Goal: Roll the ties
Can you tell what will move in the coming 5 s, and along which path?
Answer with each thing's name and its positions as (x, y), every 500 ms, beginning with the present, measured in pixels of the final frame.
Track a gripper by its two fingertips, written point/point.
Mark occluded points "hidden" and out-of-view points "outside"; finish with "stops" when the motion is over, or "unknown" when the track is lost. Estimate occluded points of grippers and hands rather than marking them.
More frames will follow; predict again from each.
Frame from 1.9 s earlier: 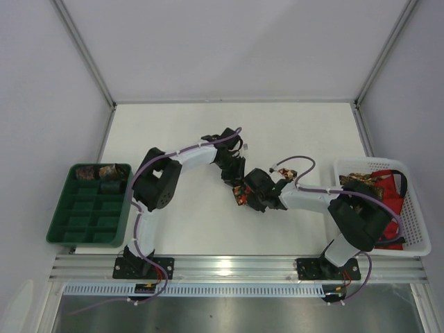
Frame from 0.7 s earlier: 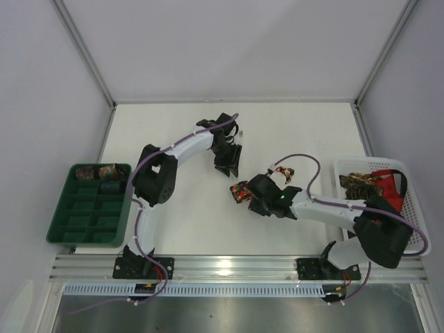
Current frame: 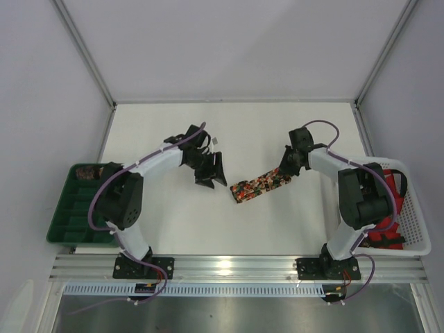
robot's left gripper: (214, 187)/(226, 185) (213, 194)/(223, 190) (215, 198)/(223, 193) (218, 193)/(222, 190) (211, 192)/(216, 189) (210, 191)/(214, 188) (210, 191)/(214, 188) (209, 191)/(214, 188) (215, 194)/(221, 188) (220, 197)/(226, 190) (223, 196)/(229, 190)
robot's right gripper: (278, 173)/(279, 174) (277, 192)/(278, 192) (247, 172)/(252, 174) (234, 180)/(236, 181) (228, 194)/(228, 194) (228, 193)/(228, 193) (226, 194)/(226, 194) (225, 191)/(225, 191) (240, 185)/(240, 185) (248, 189)/(248, 189) (246, 189)/(248, 189)

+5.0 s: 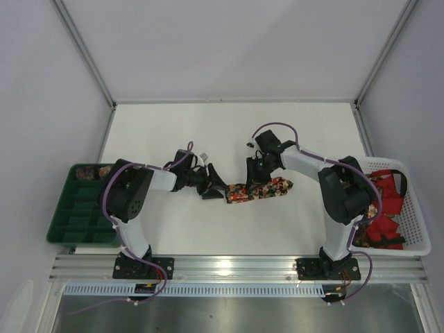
floral patterned tie: (257, 191) (258, 191) (262, 195) (267, 197) (272, 198) stops
robot's left gripper: (224, 196)/(230, 189) (230, 193)/(234, 188) (238, 187)/(243, 183) (243, 191)/(249, 187) (248, 189)/(256, 186) (260, 191)/(269, 188) (273, 199)/(281, 196) (268, 192)/(278, 189) (262, 191)/(265, 190) (263, 213)/(264, 213) (261, 214)/(261, 214)
robot's right gripper: (246, 190)/(248, 190) (246, 191)/(248, 191) (247, 195)/(249, 195) (255, 195)/(257, 195) (266, 199)/(267, 200) (280, 191)/(281, 191) (287, 192)/(288, 193) (283, 194)/(285, 195) (282, 192)/(283, 193) (281, 185)/(281, 185) (278, 185)/(278, 185)

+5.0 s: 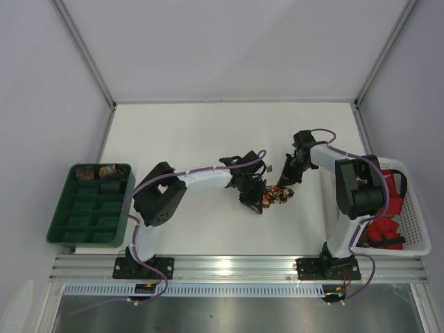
floral patterned tie: (273, 196) (271, 196) (267, 194) (265, 193) (260, 188) (255, 185) (255, 185) (254, 184) (253, 184) (252, 184) (249, 186)
robot's left gripper: (261, 213)/(261, 213) (262, 212)/(262, 212) (262, 165)/(263, 165) (252, 167)/(253, 167) (236, 160)/(238, 160) (241, 168)/(243, 168) (243, 181)/(245, 181) (245, 182)/(247, 181) (232, 172)/(237, 172) (218, 164)/(226, 164) (213, 189)/(220, 187)
robot's right gripper: (278, 185)/(278, 185) (275, 185)/(275, 186) (280, 183)/(281, 184) (278, 213)/(278, 213) (270, 188)/(270, 188) (269, 198)/(269, 198) (264, 200)/(264, 200) (252, 191)/(252, 191) (267, 197)/(268, 198) (263, 162)/(264, 162) (262, 180)/(262, 180)

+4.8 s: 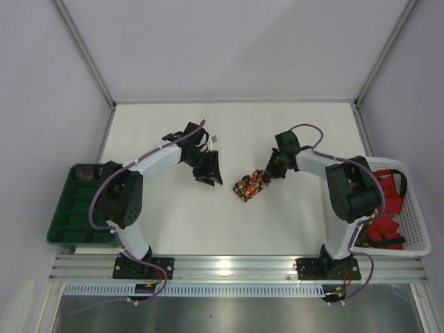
floral patterned tie: (251, 185) (246, 189) (246, 189) (246, 189) (246, 189) (248, 191) (251, 194) (252, 194) stops
robot's left gripper: (215, 184)/(222, 183) (210, 187)/(217, 185) (225, 170)/(228, 168) (214, 183)/(220, 181) (217, 201)/(218, 199) (221, 197)/(223, 195) (217, 197)/(221, 194) (220, 196)/(225, 192) (221, 195)/(227, 191) (223, 193)/(228, 189) (228, 194)/(235, 187)
robot's right gripper: (264, 176)/(264, 176) (261, 180)/(262, 180) (263, 186)/(267, 187) (240, 173)/(247, 174) (247, 179)/(251, 179) (260, 188)/(263, 189) (259, 185)/(266, 188) (243, 182)/(251, 183) (245, 188)/(250, 187) (247, 188)/(251, 188) (251, 192)/(255, 192)

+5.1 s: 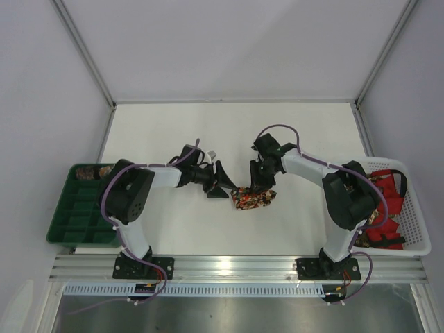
robot's left gripper: (229, 196)/(236, 189) (228, 203)/(238, 193) (238, 209)/(248, 197) (237, 211)/(249, 198) (241, 208)/(253, 197) (243, 206)/(255, 196) (244, 204)/(256, 194) (238, 199)/(252, 189) (235, 202)/(248, 191) (236, 201)/(249, 191) (239, 201)/(251, 190)
robot's right gripper: (252, 192)/(256, 192) (252, 191)/(256, 191) (252, 192)/(255, 192) (253, 194)/(257, 195) (253, 193)/(257, 193) (271, 198)/(274, 199) (270, 201)/(272, 202) (267, 195)/(272, 196) (252, 188)/(260, 189) (253, 191)/(261, 191) (255, 195)/(261, 196)

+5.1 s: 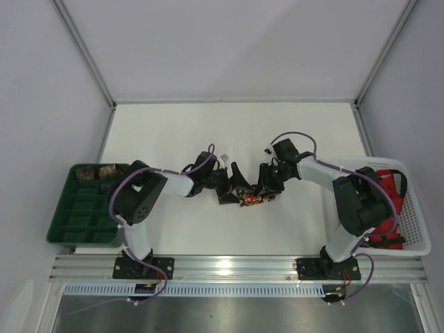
floral patterned tie: (257, 195) (258, 194) (258, 194) (258, 194) (259, 194) (259, 194) (259, 194) (255, 192) (209, 175) (146, 157) (90, 167)
robot's left gripper: (241, 201)/(253, 190) (240, 201)/(253, 191) (240, 200)/(254, 190) (244, 198)/(257, 189) (248, 199)/(261, 191) (250, 198)/(263, 192) (252, 197)/(258, 195) (251, 196)/(256, 194) (219, 173)/(224, 169) (140, 162)/(144, 155) (85, 166)/(88, 158)
robot's right gripper: (256, 194)/(261, 196) (258, 194)/(260, 195) (260, 195)/(261, 196) (261, 196)/(262, 196) (261, 197)/(262, 197) (261, 197)/(262, 197) (262, 197)/(262, 198) (261, 183)/(272, 189) (265, 168)/(285, 175) (251, 178)/(270, 180) (238, 189)/(257, 188)

